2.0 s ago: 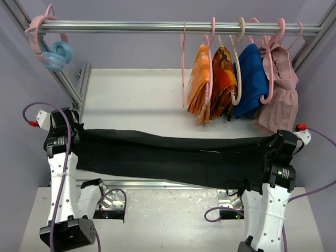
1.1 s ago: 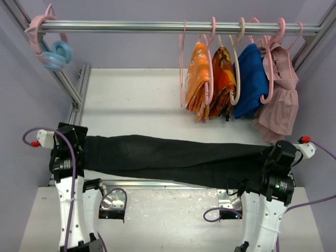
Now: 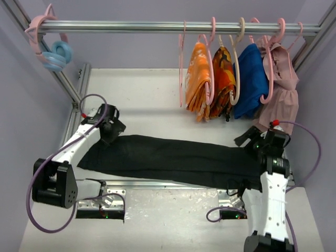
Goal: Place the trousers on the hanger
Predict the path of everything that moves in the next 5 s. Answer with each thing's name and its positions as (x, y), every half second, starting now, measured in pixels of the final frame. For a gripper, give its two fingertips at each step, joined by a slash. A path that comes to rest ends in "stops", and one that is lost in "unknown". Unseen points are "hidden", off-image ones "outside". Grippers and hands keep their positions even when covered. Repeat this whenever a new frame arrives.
black trousers: (173, 160) (172, 155) (170, 145) (171, 141) (171, 141) (171, 141) (171, 141) (171, 141) (172, 141) (173, 144) (172, 148)
robot's left gripper: (109, 144)/(121, 133) (116, 156)/(128, 146) (111, 135)/(123, 125) (100, 131)/(114, 118) (102, 128)/(119, 119) (104, 132)/(121, 124) (104, 132)/(121, 124) (105, 132)/(122, 124) (105, 132)/(122, 124) (110, 145)/(125, 135) (119, 156)/(133, 145)
robot's right gripper: (236, 139)/(247, 148) (204, 160)/(221, 163) (196, 142)/(213, 144) (194, 146)/(205, 143) (198, 149)/(205, 145) (198, 151)/(202, 148) (199, 152)/(204, 149) (202, 150)/(202, 150) (203, 147)/(203, 147) (203, 156)/(203, 156) (204, 163)/(204, 163)

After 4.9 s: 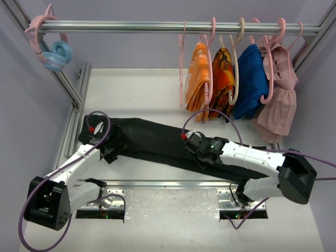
robot's left gripper: (117, 156)/(131, 145) (131, 153)/(142, 144) (138, 150)/(142, 146) (139, 147)/(139, 147) (133, 137)/(133, 137) (128, 153)/(128, 153) (119, 158)/(134, 148) (107, 137)/(119, 124) (103, 143)/(114, 130) (92, 141)/(103, 127) (112, 141)/(124, 126)
robot's right gripper: (204, 162)/(204, 162) (204, 164)/(204, 164) (204, 164)/(204, 164) (203, 164)/(203, 164) (202, 165)/(202, 165) (206, 173)/(206, 173) (202, 171)/(206, 168) (205, 161)/(222, 165) (219, 150)/(228, 165) (226, 155)/(234, 171) (220, 151)/(234, 161)

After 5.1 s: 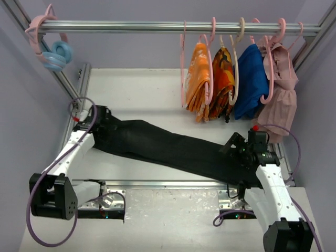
black trousers: (171, 151) (172, 151) (172, 151) (172, 151) (172, 151) (171, 150) (157, 146) (125, 137) (118, 138) (133, 140) (139, 142)
thin pink wire hanger: (183, 65) (182, 65) (182, 65) (183, 65) (183, 65) (183, 65) (182, 65) (183, 65) (184, 65) (185, 65) (188, 69)
robot's left gripper: (108, 141)/(119, 126) (130, 150)/(144, 140) (123, 153)/(137, 142) (87, 150)/(95, 134) (86, 151)/(92, 137) (89, 138)/(90, 136) (79, 112)/(80, 110) (76, 96)/(78, 94) (85, 98)/(87, 97) (124, 107)/(126, 106) (138, 113)/(139, 112)
robot's right gripper: (220, 150)/(234, 161) (214, 158)/(229, 167) (221, 150)/(234, 162) (214, 142)/(229, 147) (207, 142)/(220, 145) (205, 142)/(218, 145) (194, 158)/(212, 157) (150, 149)/(167, 145) (157, 154)/(174, 147) (171, 162)/(186, 155) (172, 159)/(188, 151)

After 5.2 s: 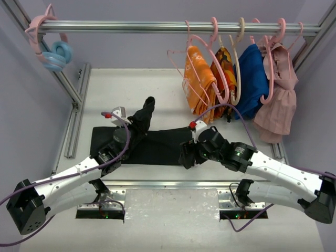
black trousers: (141, 143) (142, 144) (144, 146) (145, 146) (145, 146) (145, 146) (146, 145) (148, 146) stops
thin pink wire hanger: (190, 70) (186, 66) (182, 64) (183, 64) (184, 65) (185, 65) (185, 67) (185, 64) (182, 63) (181, 64) (185, 64)
robot's left gripper: (145, 120)/(147, 120) (152, 124)/(153, 123) (160, 141)/(175, 141) (116, 130)/(131, 119) (108, 137)/(124, 127) (107, 135)/(124, 126) (107, 137)/(124, 128) (112, 139)/(128, 130) (114, 145)/(129, 136) (113, 148)/(127, 137) (108, 128)/(123, 118)
robot's right gripper: (180, 161)/(195, 152) (185, 162)/(201, 154) (191, 158)/(208, 153) (177, 149)/(190, 146) (174, 145)/(183, 144) (176, 142)/(176, 142) (183, 141)/(183, 141) (188, 146)/(195, 145) (168, 146)/(180, 142) (172, 149)/(185, 146) (164, 144)/(178, 138)

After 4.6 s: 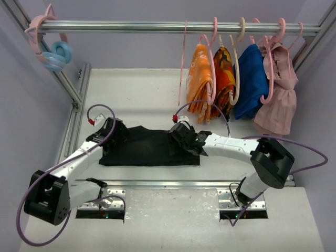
black trousers: (150, 147) (150, 147) (150, 147) (150, 147) (150, 147) (150, 147) (150, 147) (151, 146) (154, 140) stops
thin pink wire hanger: (182, 64) (186, 64) (185, 64) (185, 64) (187, 62) (185, 73) (154, 127) (153, 140) (168, 129) (171, 130) (170, 133)
robot's left gripper: (113, 146)/(128, 135) (106, 128)/(122, 118) (107, 128)/(123, 120) (108, 130)/(125, 122) (109, 132)/(126, 125) (99, 142)/(113, 129) (98, 150)/(109, 137) (100, 147)/(112, 134) (106, 147)/(117, 135) (109, 142)/(119, 131) (110, 135)/(111, 134)
robot's right gripper: (172, 149)/(185, 146) (164, 142)/(179, 135) (170, 105)/(188, 100) (187, 90)/(193, 89) (188, 91)/(188, 91) (194, 95)/(194, 95) (172, 155)/(172, 155) (166, 176)/(166, 176) (178, 158)/(178, 158) (181, 157)/(181, 157) (186, 161)/(186, 161)

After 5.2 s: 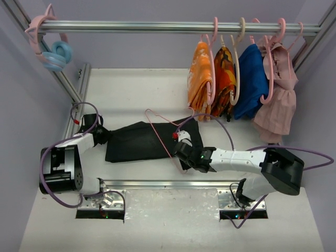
black trousers: (154, 141) (155, 141) (163, 140) (174, 138) (178, 138) (179, 138) (179, 138) stops
thin pink wire hanger: (170, 134) (158, 134) (159, 134) (164, 134) (175, 133) (171, 137) (166, 136) (163, 137) (162, 136) (158, 136) (154, 137)
robot's left gripper: (109, 137)/(110, 136) (111, 136)/(111, 136) (141, 127)/(141, 127) (161, 132)/(162, 132) (170, 129)/(175, 125) (155, 116)/(156, 116) (155, 150)/(155, 150) (171, 153)/(171, 153) (151, 147)/(161, 142) (144, 142)/(153, 134) (150, 131)/(156, 125)
robot's right gripper: (183, 162)/(183, 162) (162, 169)/(162, 169) (165, 170)/(165, 170) (170, 168)/(170, 168) (178, 168)/(178, 168) (176, 170)/(176, 170) (170, 173)/(170, 173) (172, 175)/(172, 175) (169, 173)/(169, 173) (168, 172)/(168, 172) (166, 173)/(166, 173)

